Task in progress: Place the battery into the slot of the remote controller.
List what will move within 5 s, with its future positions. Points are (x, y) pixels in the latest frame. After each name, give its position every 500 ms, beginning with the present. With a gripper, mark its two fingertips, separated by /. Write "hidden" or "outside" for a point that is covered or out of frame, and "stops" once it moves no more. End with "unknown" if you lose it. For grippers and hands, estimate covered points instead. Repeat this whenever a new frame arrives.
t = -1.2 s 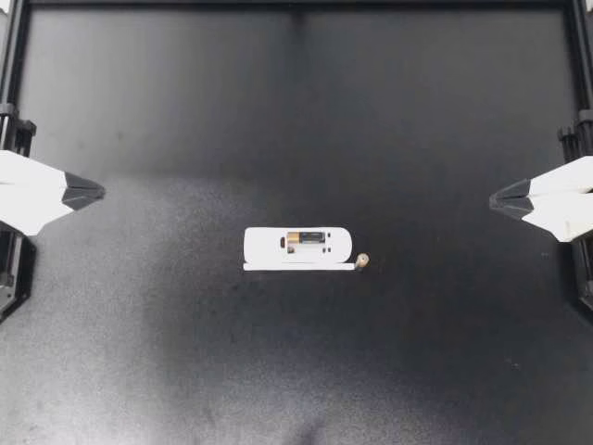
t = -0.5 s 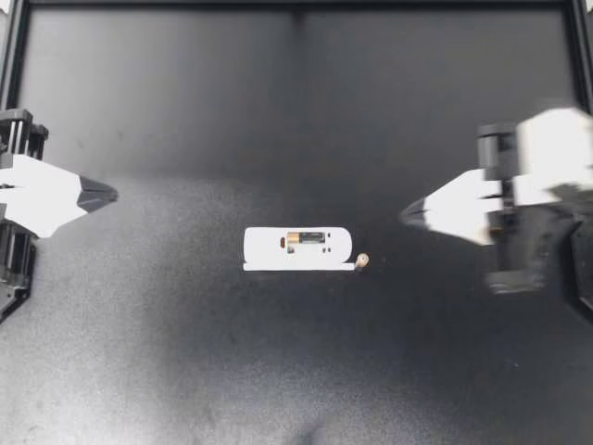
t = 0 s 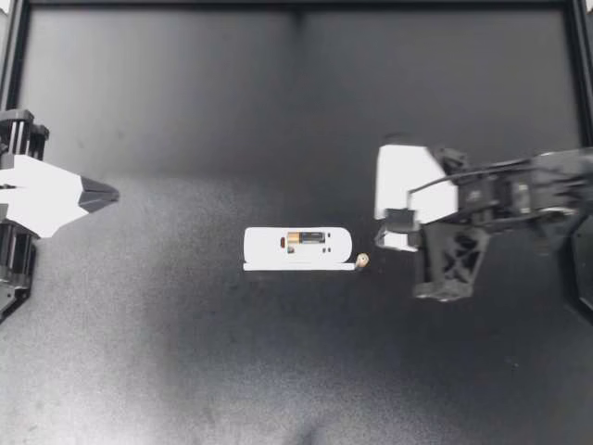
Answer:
black and copper battery: (361, 262) (361, 262) (361, 262) (361, 262) (361, 262) (359, 260) (347, 253) (331, 239) (326, 238) (322, 238) (321, 242)
robot's left gripper: (93, 192)/(93, 192) (96, 195)/(96, 195) (97, 196)/(97, 196) (97, 196)/(97, 196) (97, 197)/(97, 197) (98, 197)/(98, 197) (163, 215)/(163, 215) (217, 218)/(217, 218) (249, 226)/(249, 226) (253, 231)/(253, 231) (253, 232)/(253, 232)
robot's right gripper: (388, 241)/(388, 240) (371, 271)/(374, 228) (365, 273)/(367, 233) (367, 275)/(369, 235) (369, 271)/(370, 240) (369, 263)/(370, 249) (360, 256)/(360, 244) (344, 242)/(345, 230) (340, 239)/(341, 228) (339, 239)/(340, 227) (336, 244)/(337, 232)

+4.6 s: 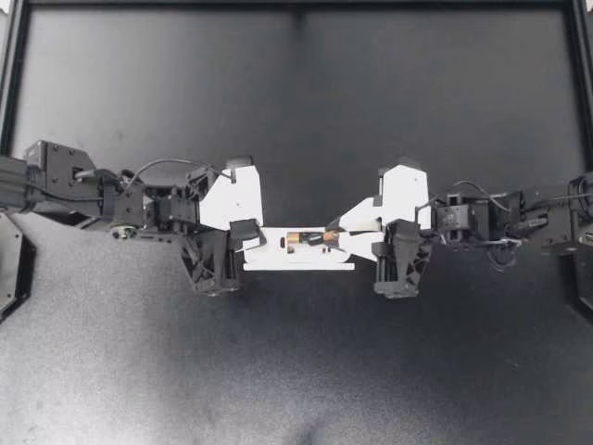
black and copper battery: (322, 238) (321, 243) (315, 245) (312, 247) (311, 248) (310, 248) stops
robot's left gripper: (254, 231)/(254, 231) (253, 232)/(253, 232) (254, 232)/(254, 232) (253, 232)/(253, 232) (253, 231)/(253, 231) (252, 232)/(252, 232) (250, 232)/(250, 232) (250, 232)/(250, 232) (250, 232)/(250, 232) (250, 232)/(250, 232) (283, 229)/(283, 229)
robot's right gripper: (338, 239)/(339, 228) (335, 244)/(336, 233) (331, 249)/(332, 237) (330, 250)/(330, 239) (325, 267)/(328, 228) (322, 241)/(339, 224) (349, 240)/(351, 240) (341, 244)/(342, 244) (334, 239)/(336, 239) (333, 242)/(334, 242) (355, 231)/(356, 231)

